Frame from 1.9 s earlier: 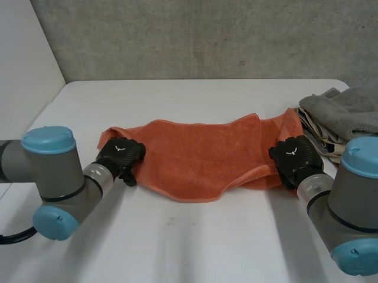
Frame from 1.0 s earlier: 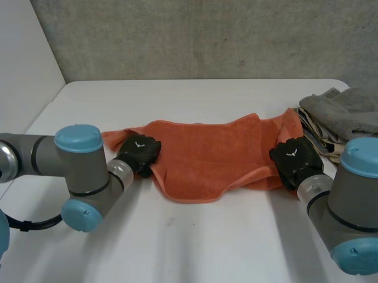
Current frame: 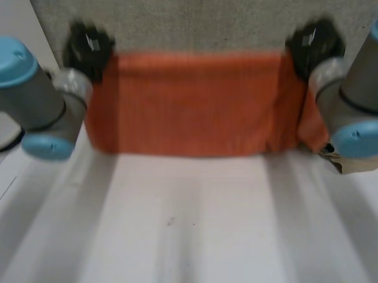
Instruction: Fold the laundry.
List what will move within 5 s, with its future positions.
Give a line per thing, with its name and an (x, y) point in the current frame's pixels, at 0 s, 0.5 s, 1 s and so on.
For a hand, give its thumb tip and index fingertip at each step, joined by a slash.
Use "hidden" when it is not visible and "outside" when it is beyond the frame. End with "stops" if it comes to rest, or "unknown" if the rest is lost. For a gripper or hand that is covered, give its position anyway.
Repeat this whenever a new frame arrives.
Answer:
orange towel: (204, 104) (192, 96) (220, 158) (220, 160) (220, 160) (217, 157) (216, 157) (204, 186) (204, 172) (208, 164) (219, 163)
left robot hand: (99, 75)/(112, 48) (96, 118)/(106, 86) (96, 155)/(109, 121) (96, 156)/(109, 123) (95, 156)/(108, 122) (95, 156)/(108, 123) (93, 157)/(106, 123) (64, 241)/(91, 208) (84, 169)/(98, 146) (103, 148)/(114, 114) (109, 144)/(119, 102)
right robot hand: (302, 75)/(288, 48) (289, 140)/(271, 117) (302, 173)/(294, 129) (309, 219)/(297, 177) (306, 214)/(295, 187) (305, 199)/(297, 180) (307, 198)/(294, 179) (356, 232)/(324, 208) (316, 160)/(295, 139) (306, 132)/(295, 96) outside

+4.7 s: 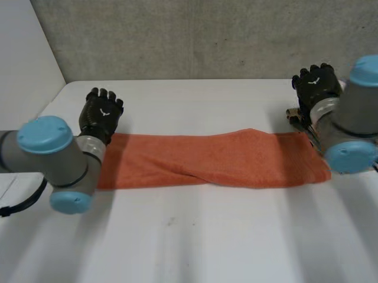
orange towel: (209, 161) (226, 165) (244, 169) (242, 166) (212, 162) (196, 169) (196, 170) (195, 171) (213, 176) (214, 182) (206, 186)
left robot hand: (110, 139)/(120, 101) (109, 146)/(119, 103) (108, 154)/(118, 105) (100, 153)/(109, 99) (93, 145)/(101, 89) (121, 159)/(133, 107) (145, 184)/(161, 138) (129, 183)/(142, 135) (122, 167)/(136, 113) (150, 156)/(164, 98) (175, 190)/(187, 135)
right robot hand: (302, 121)/(295, 80) outside outside outside (193, 147)/(163, 112) (197, 182)/(173, 141) (254, 199)/(246, 164) (256, 195)/(252, 168) (271, 180)/(264, 153) (242, 183)/(229, 138) (228, 200)/(215, 153)

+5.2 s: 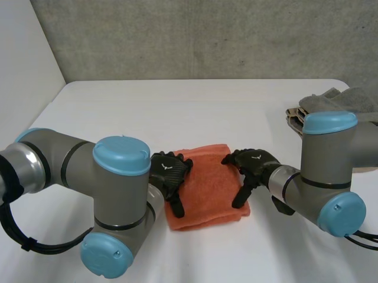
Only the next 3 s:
orange towel: (206, 188) (203, 186) (201, 185) (200, 178) (230, 157) (283, 121) (334, 65)
left robot hand: (180, 215)/(190, 162) (179, 170)/(208, 107) (178, 155)/(215, 90) (178, 155)/(214, 91) (175, 153)/(210, 88) (171, 149)/(205, 84) (172, 146)/(205, 80)
right robot hand: (236, 205)/(223, 162) (224, 223)/(204, 171) (221, 223)/(197, 173) (216, 211)/(194, 164) (244, 177)/(225, 140) (296, 128)/(280, 101) (356, 73)/(344, 44)

